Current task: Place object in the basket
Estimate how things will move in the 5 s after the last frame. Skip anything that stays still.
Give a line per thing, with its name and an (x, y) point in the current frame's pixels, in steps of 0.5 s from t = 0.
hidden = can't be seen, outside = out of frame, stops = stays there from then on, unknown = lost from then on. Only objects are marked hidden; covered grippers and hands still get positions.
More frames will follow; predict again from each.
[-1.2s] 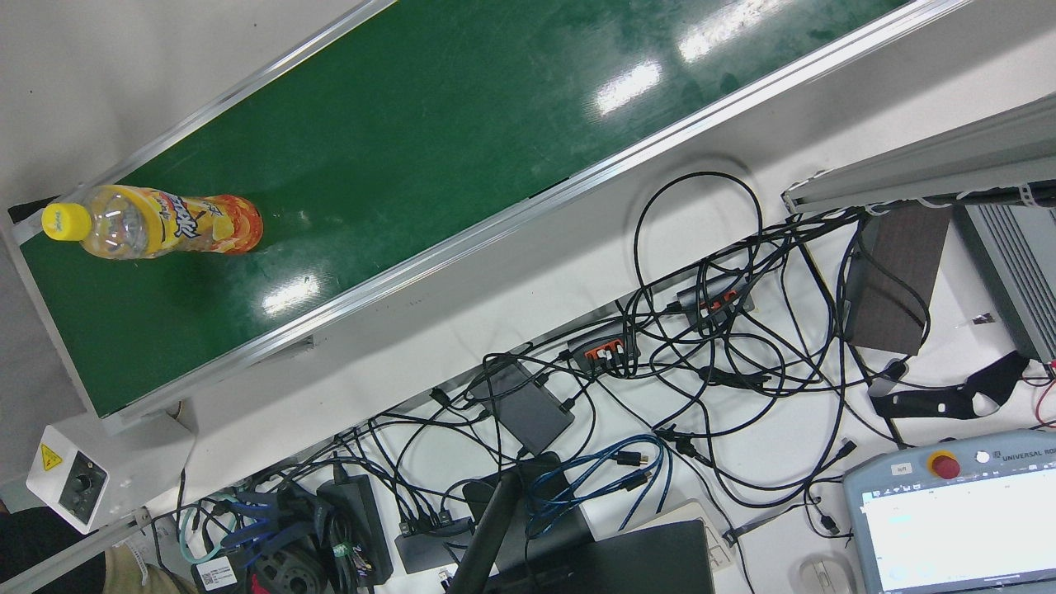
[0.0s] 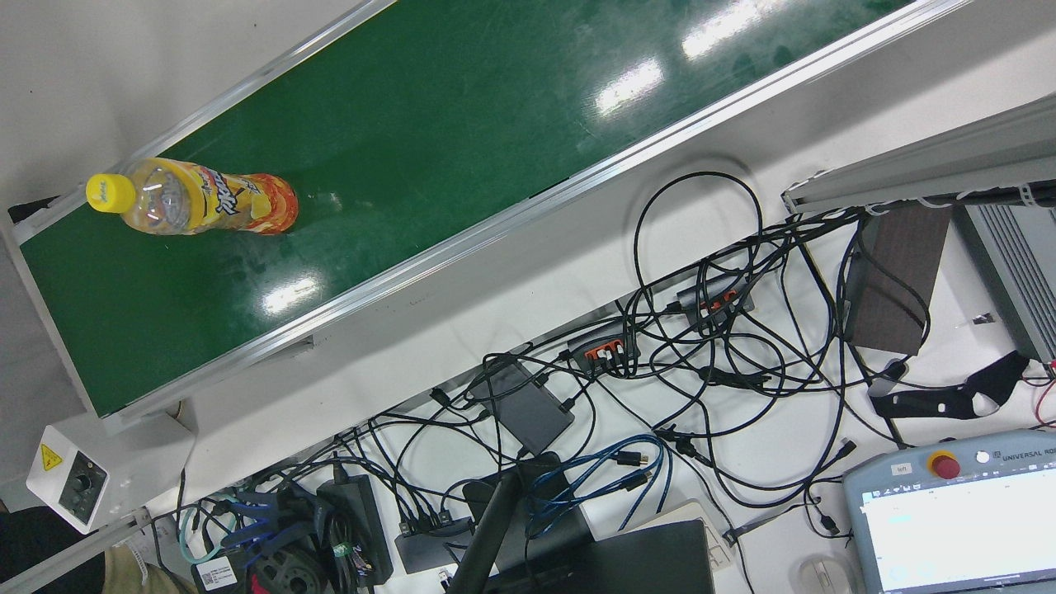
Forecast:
iced tea bottle with yellow cap: (196, 198) (213, 188) (229, 178) (246, 168) (263, 157) (280, 145) (300, 133) (319, 121) (338, 110) (358, 98) (380, 86)

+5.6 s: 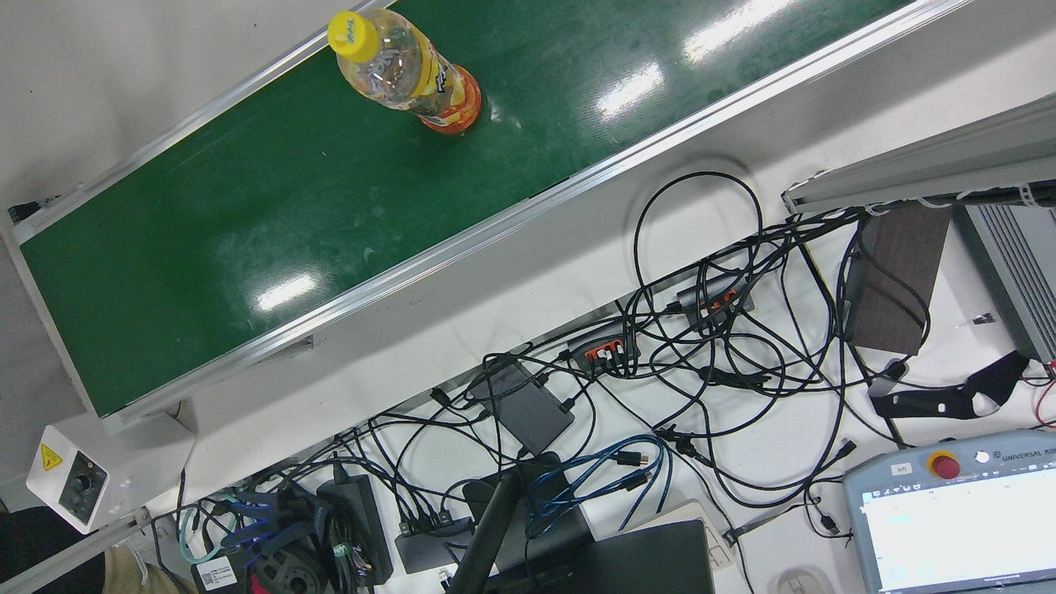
iced tea bottle with yellow cap: (406, 71) (428, 60) (449, 48) (472, 37) (496, 26) (520, 17) (546, 12) (572, 9) (597, 7) (619, 5) (640, 3)

